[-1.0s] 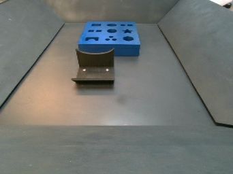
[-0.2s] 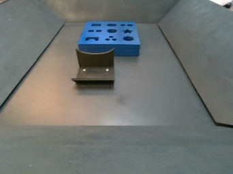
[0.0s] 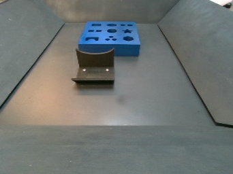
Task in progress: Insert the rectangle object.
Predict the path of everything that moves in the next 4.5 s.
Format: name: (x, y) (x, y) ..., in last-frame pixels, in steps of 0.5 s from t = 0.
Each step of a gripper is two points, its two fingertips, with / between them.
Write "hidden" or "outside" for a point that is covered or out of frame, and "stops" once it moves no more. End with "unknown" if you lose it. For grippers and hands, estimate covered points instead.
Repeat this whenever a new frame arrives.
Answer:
light blue rectangular block: hidden hidden hidden hidden hidden hidden (102, 1) (98, 4) (95, 8) (96, 12)
robot gripper: outside outside outside outside outside outside outside (96, 1)/(98, 0) (94, 6)/(96, 3) (94, 11)/(96, 8)

